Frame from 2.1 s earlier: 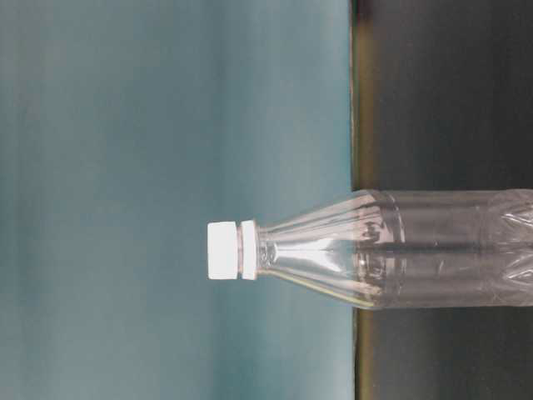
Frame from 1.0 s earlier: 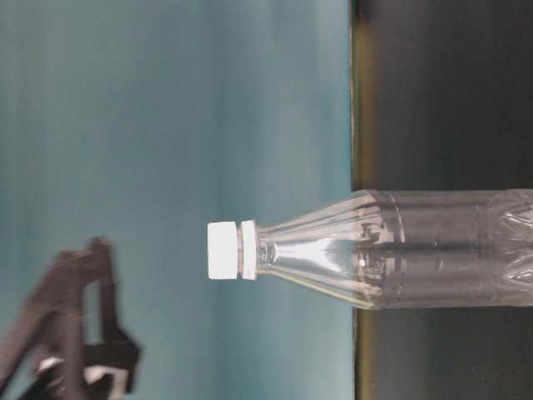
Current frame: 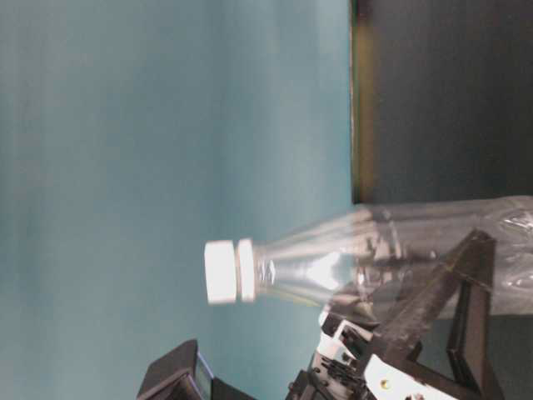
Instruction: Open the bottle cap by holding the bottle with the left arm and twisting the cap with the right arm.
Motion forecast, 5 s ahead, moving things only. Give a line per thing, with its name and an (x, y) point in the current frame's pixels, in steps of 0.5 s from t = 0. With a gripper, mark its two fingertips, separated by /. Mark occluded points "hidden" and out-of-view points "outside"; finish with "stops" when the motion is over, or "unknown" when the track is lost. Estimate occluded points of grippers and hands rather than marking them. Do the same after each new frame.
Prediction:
clear plastic bottle: (396, 262) (393, 259) (390, 256) (388, 253) (388, 253) (388, 253) (390, 253) (389, 253) (391, 254) (396, 255) (398, 254)
white bottle cap: (221, 272) (215, 265) (210, 259) (206, 253) (206, 253) (206, 252) (207, 251) (207, 252) (208, 255) (214, 254) (217, 252)
left gripper: outside outside outside (94, 161)/(132, 141) (123, 246)/(155, 201) (170, 279)/(195, 227) (174, 280)/(195, 228) (173, 280)/(191, 230) (207, 275)/(205, 236) (215, 266)/(208, 242) (220, 247)/(213, 254)
right gripper: (484, 236)/(416, 252) (483, 233)/(422, 245) (483, 231)/(428, 238) (482, 229)/(433, 233) (482, 228)/(433, 233) (482, 228)/(433, 233) (483, 229)/(434, 232) (487, 229)/(437, 232) (492, 230)/(441, 231) (497, 232)/(445, 232) (500, 230)/(447, 231)

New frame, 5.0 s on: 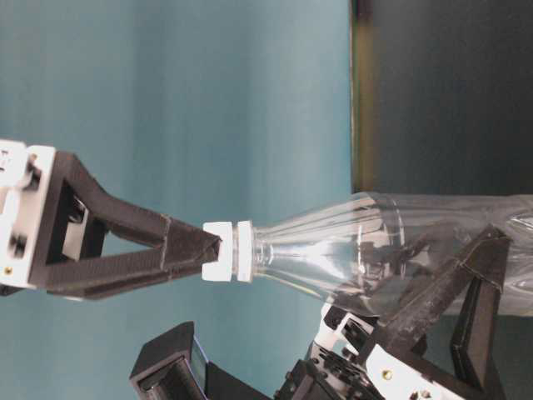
left gripper: (220, 247)/(213, 254) (225, 235)/(217, 265) (230, 225)/(216, 261) (172, 246)/(178, 235) (170, 273)/(185, 216) (216, 274)/(221, 224) (227, 254)/(221, 244) (234, 238)/(220, 259) (234, 229)/(218, 262) (225, 227)/(210, 254) (202, 223)/(190, 236)

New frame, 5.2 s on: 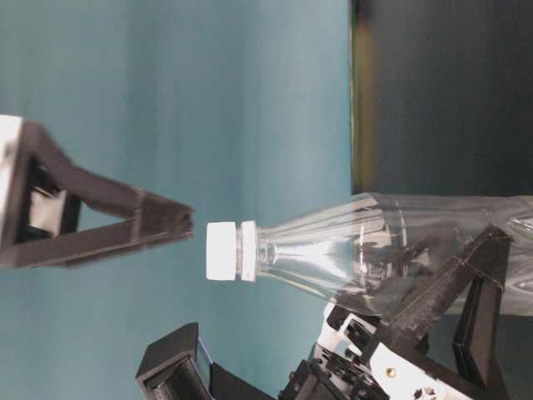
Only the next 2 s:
left gripper: (192, 222)/(182, 228) (131, 280)/(152, 216) (197, 285)/(209, 225) (224, 268)/(220, 236) (226, 251)/(219, 251)

